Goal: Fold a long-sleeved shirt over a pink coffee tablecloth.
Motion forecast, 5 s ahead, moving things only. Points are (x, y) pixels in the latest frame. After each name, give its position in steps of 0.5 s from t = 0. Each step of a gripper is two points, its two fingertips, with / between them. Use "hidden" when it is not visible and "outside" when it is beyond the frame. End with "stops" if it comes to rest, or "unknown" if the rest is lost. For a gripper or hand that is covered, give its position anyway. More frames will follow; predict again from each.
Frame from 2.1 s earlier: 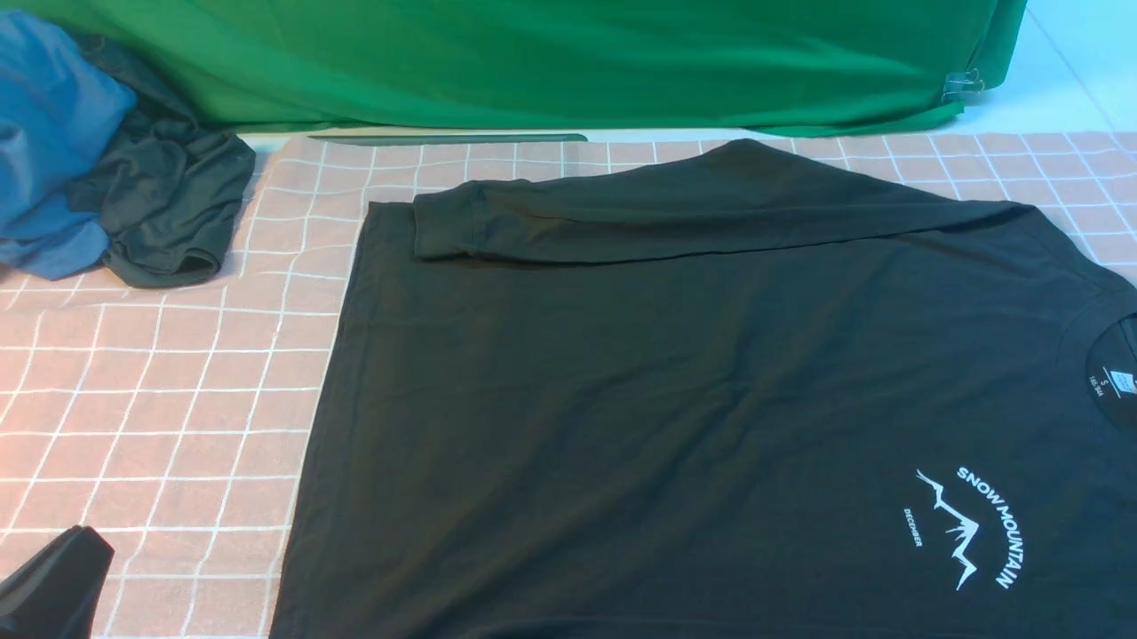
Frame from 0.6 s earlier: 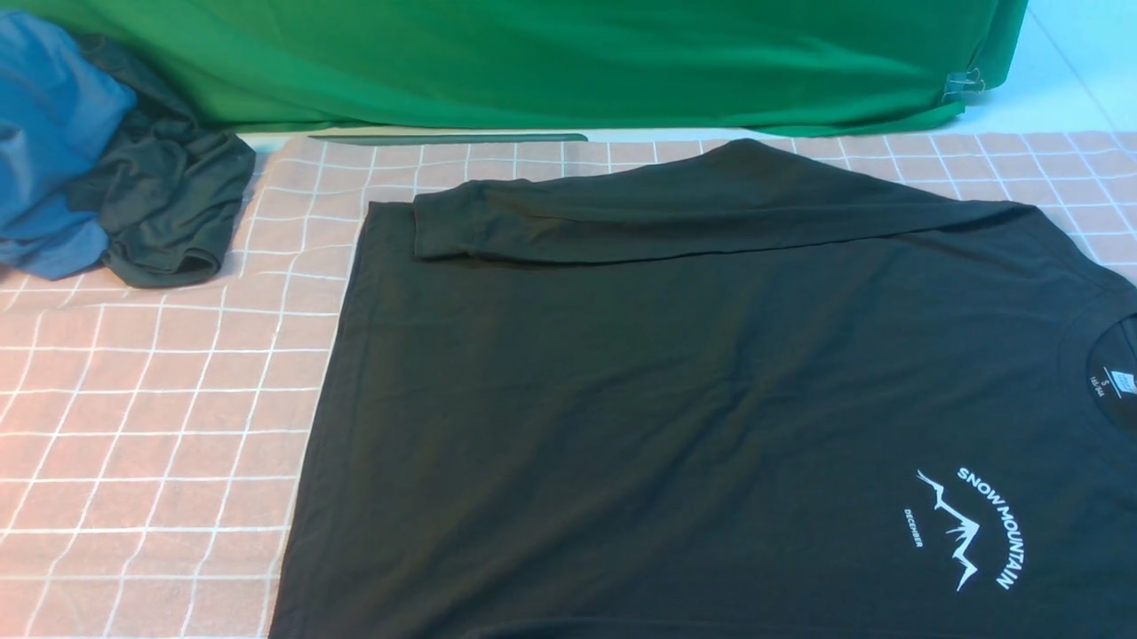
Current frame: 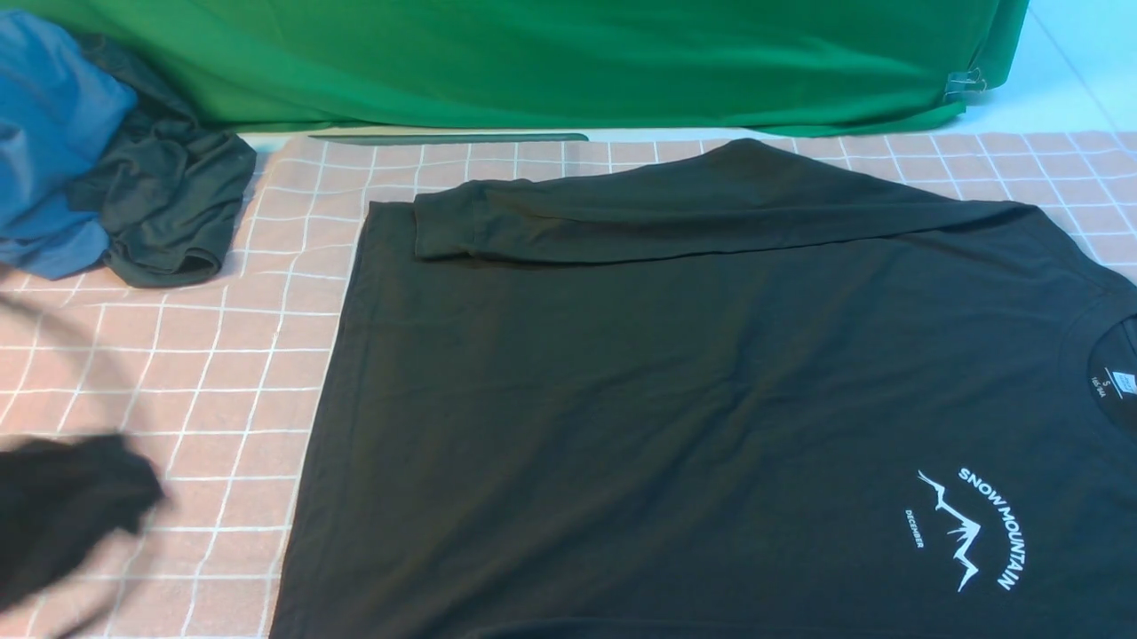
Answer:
robot's left gripper: (135, 485)/(137, 484) (334, 637)/(336, 637) outside outside (440, 593)/(447, 595) (405, 413)/(412, 414) (397, 330)/(404, 331) (410, 294)/(416, 295) (419, 255)/(435, 260) (436, 362)/(466, 360) (551, 586)/(552, 587)
robot's right gripper: outside outside (1127, 370)/(1133, 369) (1131, 359)/outside (1131, 358)/outside (1135, 345)/outside (1135, 345)/outside (1135, 345)/outside (1129, 357)/outside (1076, 580)/(1083, 577) outside/(987, 637)

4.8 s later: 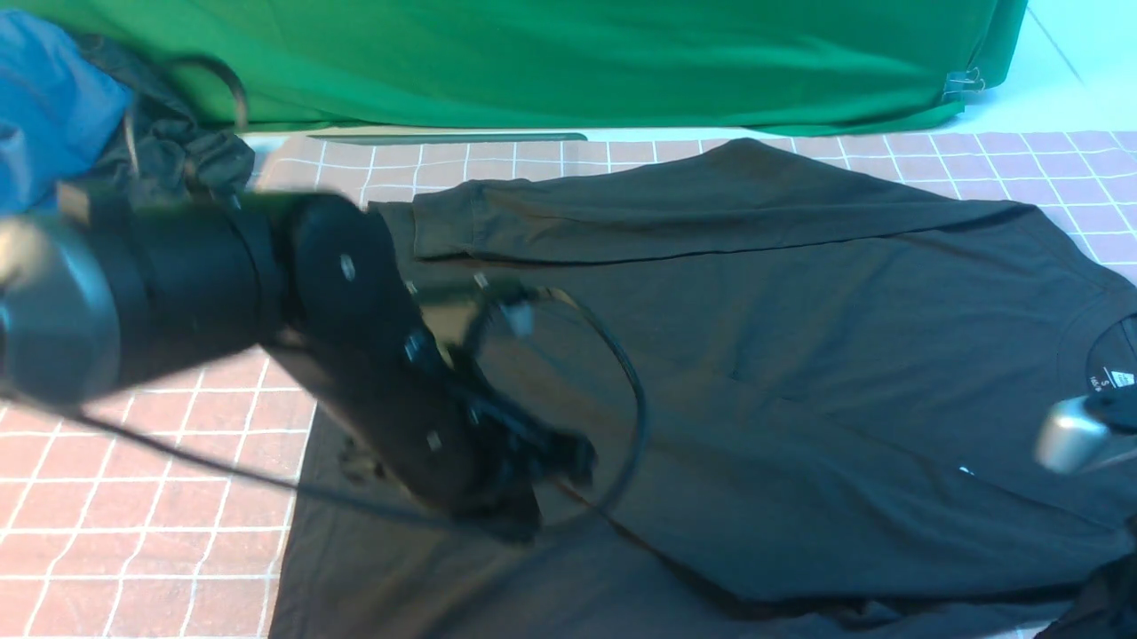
robot's left gripper: (522, 514)/(524, 514) (544, 553)/(546, 553) (513, 520)/(515, 520) (511, 519)/(513, 519) (508, 517)/(510, 517) (507, 514)/(509, 515) (507, 514)/(510, 514) (513, 506)/(516, 506) (462, 439)/(464, 439) (410, 185)/(414, 184) (404, 221)/(459, 210)
robot's right gripper: outside outside/(900, 617) (839, 596)/(881, 565) (850, 592)/(860, 584) outside outside (1077, 603)/(1084, 599) (1119, 594)/(1125, 593) outside outside outside

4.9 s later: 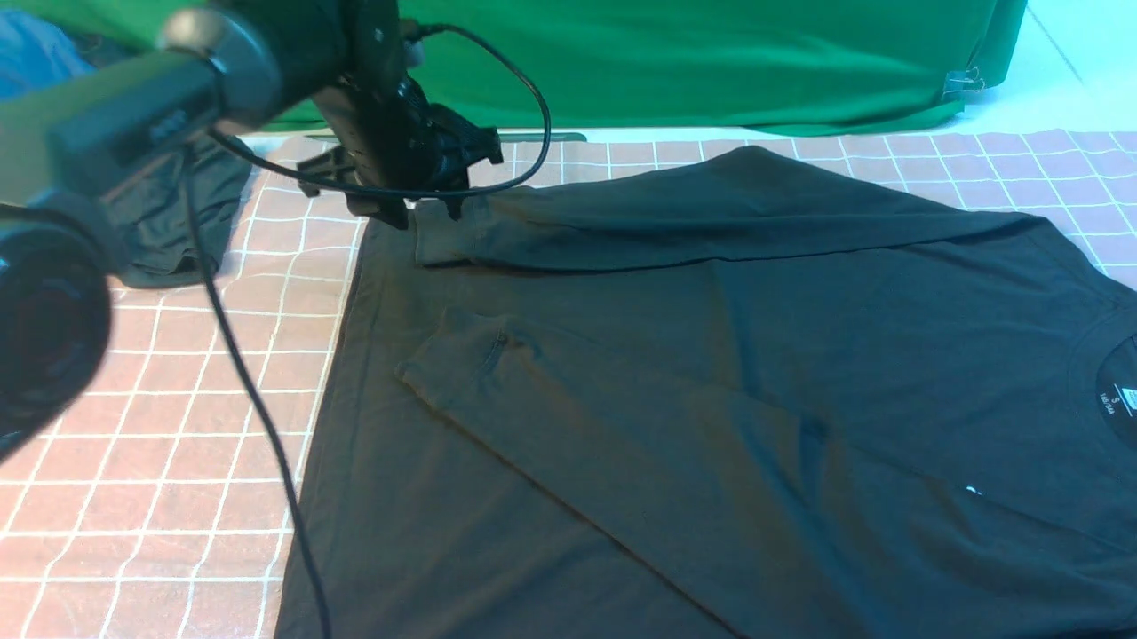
robot's left gripper: (407, 217)/(456, 209) (410, 246)/(462, 230) (443, 237)/(448, 236) (433, 186)/(434, 185) (408, 243)/(454, 237) (444, 239)/(449, 239) (426, 193)/(430, 193) (446, 196)/(450, 196) (428, 290)/(432, 290) (447, 388)/(451, 388) (420, 416)/(424, 416)

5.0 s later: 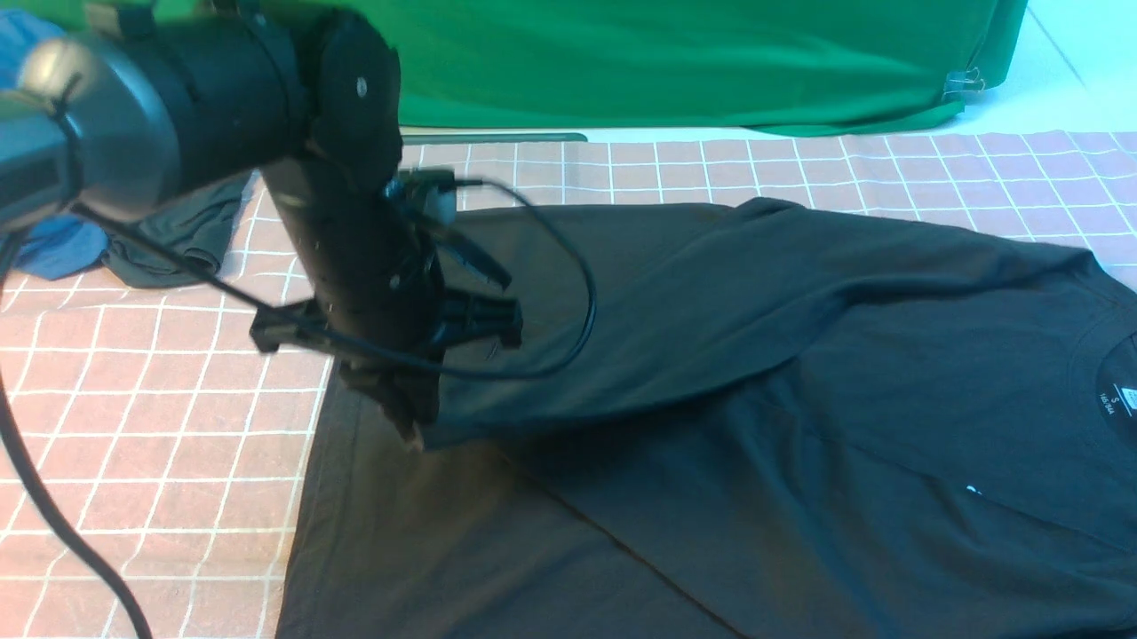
robot's left gripper: (420, 416)/(424, 416) (399, 463)/(415, 463) (414, 470)/(475, 478) (476, 479)/(538, 502) (506, 509)/(564, 551) (509, 519)/(512, 522) (486, 504)/(490, 506) stops
robot's right gripper: outside outside (1085, 416)/(1123, 412) (967, 347)/(1009, 345) (967, 350)/(1009, 346) (971, 348)/(1012, 342) (999, 341)/(1043, 342) (946, 310)/(997, 315) (962, 277)/(968, 277) (958, 282)/(963, 282) (924, 300)/(974, 303)

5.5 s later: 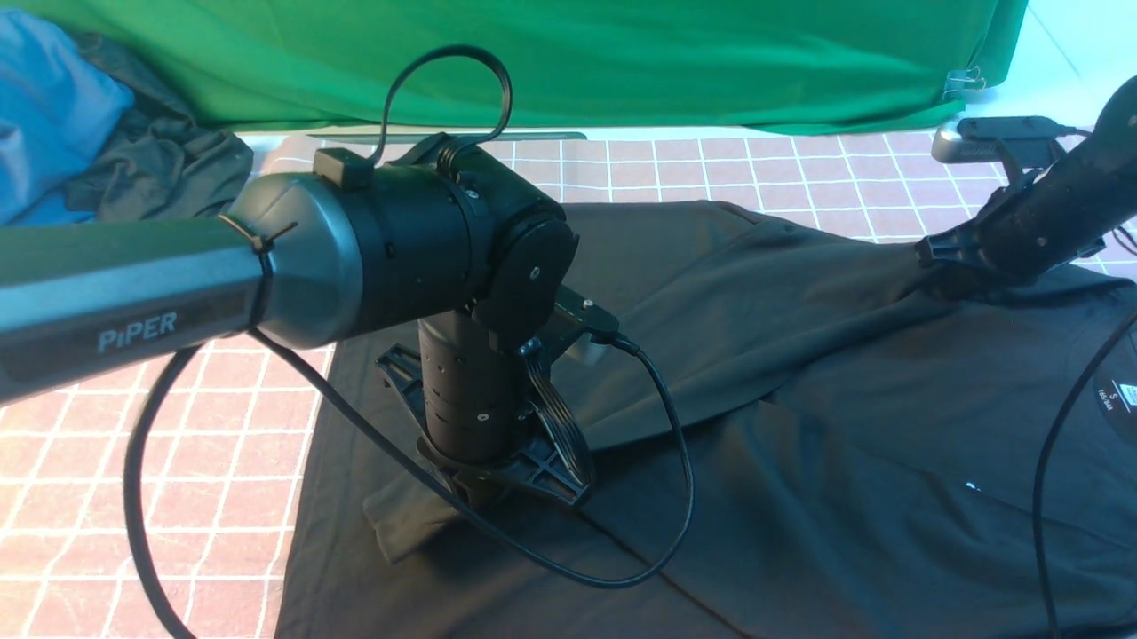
robot's left gripper: (482, 500)/(485, 503) (477, 498)/(481, 501) (488, 509)/(507, 524) (340, 492)/(398, 510) outside outside outside outside outside outside (262, 626)/(271, 625)
robot's right gripper: (947, 290)/(952, 290) (996, 271)/(1001, 271) (975, 298)/(1011, 295) (1066, 318)/(1071, 317) (1131, 389)/(1135, 388) (1129, 398)/(1134, 397) (1131, 491)/(1135, 490) outside (1067, 593)/(1133, 606) (1091, 595)/(1099, 596) outside

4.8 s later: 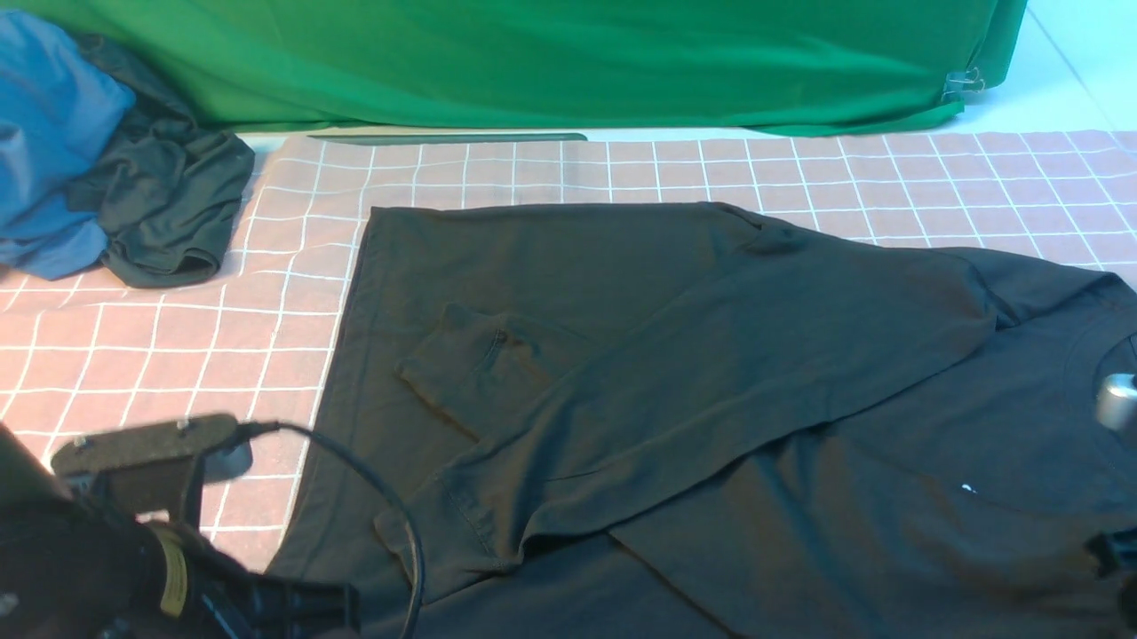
dark long-sleeved shirt: (716, 437) (716, 410) (716, 383) (714, 340) (712, 296) stops
robot's left gripper: outside (252, 598)/(261, 597) (259, 442)/(267, 440) (303, 263)/(309, 259) (325, 144)/(331, 141) (345, 154)/(350, 152) (342, 147)/(369, 134) (396, 153)/(403, 151) (629, 243)/(630, 243) (628, 241)/(629, 241) (552, 204)/(554, 204)
robot's right gripper: (1134, 611)/outside outside outside (1096, 289)/(1103, 289) (1052, 201)/(1058, 201) (1026, 203)/(1031, 203) (1001, 173)/(1031, 173) (1003, 112)/(1008, 112) (874, 137)/(878, 137) (873, 140)/(877, 139) (879, 169)/(883, 168)

